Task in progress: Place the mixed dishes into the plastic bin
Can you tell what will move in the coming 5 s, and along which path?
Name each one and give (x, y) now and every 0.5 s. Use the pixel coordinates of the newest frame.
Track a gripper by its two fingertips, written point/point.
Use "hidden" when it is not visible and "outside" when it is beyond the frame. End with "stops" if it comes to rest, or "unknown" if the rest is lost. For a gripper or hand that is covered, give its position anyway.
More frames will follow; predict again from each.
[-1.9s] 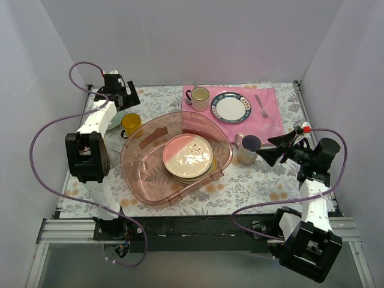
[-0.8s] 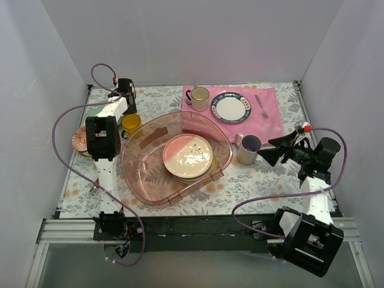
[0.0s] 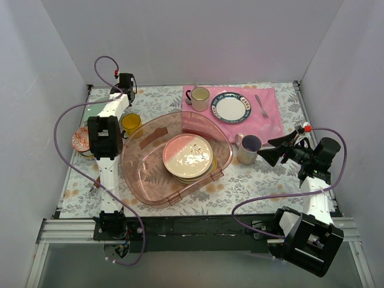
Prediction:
green flower plate: (105, 112) (106, 107) hidden hidden hidden hidden (213, 117) (235, 136) (240, 137) (241, 140) (242, 144)
robot's left gripper: (118, 108)/(119, 108) (118, 102)/(120, 102) (129, 94)/(130, 94) (136, 77)/(138, 77) (159, 76)/(161, 77) (185, 90)/(187, 92) (220, 124)/(221, 126) (243, 149)/(244, 151) (252, 153)/(253, 154) (255, 149)/(262, 168) (230, 123)/(248, 141)
robot's right gripper: (258, 150)/(268, 140) (258, 150)/(268, 140) (258, 150)/(268, 140) (258, 150)/(268, 140) (258, 150)/(268, 140) (261, 143)/(271, 133) (261, 119)/(268, 112) (255, 129)/(263, 131) (254, 138)/(258, 142) (257, 142)/(257, 142) (257, 144)/(257, 144)

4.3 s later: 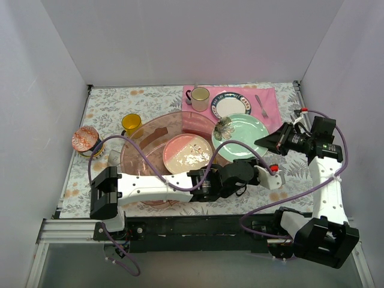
green flower plate: (241, 138) (241, 143) (242, 147) (241, 148) (241, 148) (241, 150) (223, 144) (197, 132) (187, 132) (186, 142) (188, 150)
robot's left gripper: (255, 157)/(255, 159) (250, 137)/(267, 162) (205, 124)/(217, 126) (209, 144)/(217, 142) (215, 147)/(224, 145) (223, 146)/(224, 146) (201, 147)/(203, 146) (179, 135)/(180, 135) (170, 137)/(171, 136) (171, 146)/(172, 145) (174, 154)/(175, 154)
robot's right gripper: (256, 142)/(256, 142) (258, 142)/(259, 142) (257, 145)/(257, 145) (257, 145)/(257, 145) (257, 145)/(257, 145) (257, 146)/(257, 146) (256, 150)/(257, 146) stops

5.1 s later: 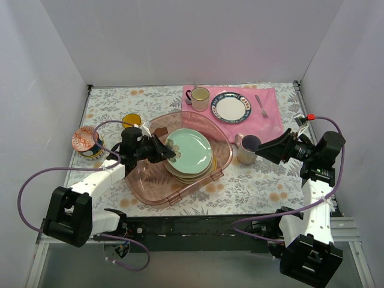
robot's left gripper: (174, 155)/(175, 154) (174, 156)/(177, 154) (168, 161)/(180, 153) (163, 158)/(178, 151) (157, 152)/(173, 146) (143, 128)/(163, 125) (124, 121)/(147, 116) (110, 123)/(127, 112) (116, 132)/(130, 123) (122, 130)/(127, 127) (124, 127)/(125, 127)
robot's right gripper: (256, 150)/(258, 145) (256, 151)/(258, 146) (256, 151)/(258, 147) (256, 151)/(258, 146) (256, 150)/(259, 145) (258, 145)/(263, 138) (257, 149)/(264, 140) (258, 151)/(265, 142) stops

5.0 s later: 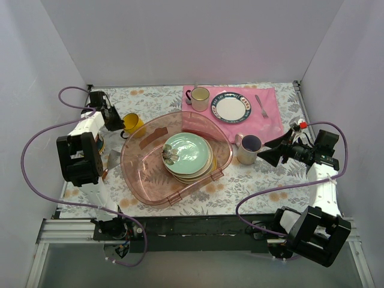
yellow mug with black handle: (133, 125) (128, 113) (125, 104) (137, 114) (150, 124) (156, 137) (151, 150) (149, 153) (148, 154) (149, 158) (150, 162)
robot's left gripper: (124, 127)/(125, 127) (121, 121)/(122, 121) (112, 105)/(113, 104) (117, 102)/(119, 101) (143, 118)/(145, 118) (144, 138)/(145, 137) (139, 151)/(140, 150) (137, 155)/(139, 154) (135, 155)/(137, 154) (136, 160)/(138, 159) (138, 162)/(142, 160)

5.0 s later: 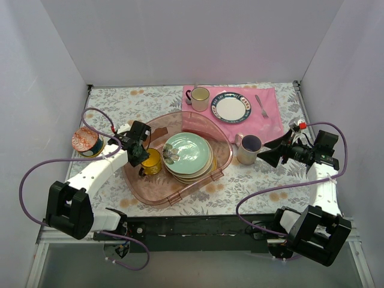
pale pink mug with purple interior: (248, 149) (248, 149) (248, 149) (248, 149) (248, 149) (248, 149) (249, 149) (249, 151) (244, 134) (239, 116) (216, 123)
robot's left gripper: (138, 162)/(142, 160) (133, 156)/(149, 145) (137, 140)/(156, 133) (130, 142)/(151, 141) (119, 152)/(141, 150) (116, 152)/(137, 150) stops
robot's right gripper: (257, 153)/(264, 144) (257, 153)/(264, 144) (258, 153)/(266, 144) (258, 156)/(263, 140) (256, 157)/(257, 135) (256, 160)/(253, 141) (251, 160)/(250, 153) (252, 158)/(252, 158) (263, 138)/(263, 138) (253, 118)/(253, 117) (222, 128)/(222, 128)

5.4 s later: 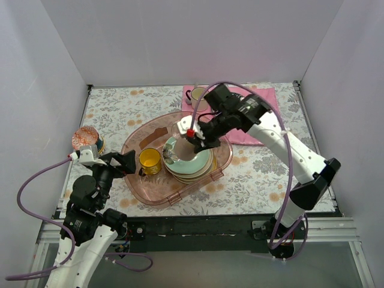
pale pink mug with purple interior: (187, 146) (173, 165) (164, 179) (161, 184) stops
robot's left gripper: (112, 152)/(134, 149) (112, 152)/(133, 149) (111, 152)/(133, 149) (111, 152)/(133, 149) (111, 152)/(133, 149) (111, 152)/(133, 149) (111, 152)/(132, 149) (110, 153)/(132, 149) (114, 148)/(134, 142) (121, 148)/(141, 141) (126, 145)/(145, 136)
robot's right gripper: (193, 151)/(193, 151) (176, 169)/(176, 169) (168, 188)/(167, 188) (169, 192)/(168, 192) (168, 195)/(167, 194) (170, 198)/(165, 193) (170, 195)/(162, 188) (168, 181)/(161, 171) (184, 154)/(181, 143) (225, 136)/(228, 125) (238, 134)/(243, 124)

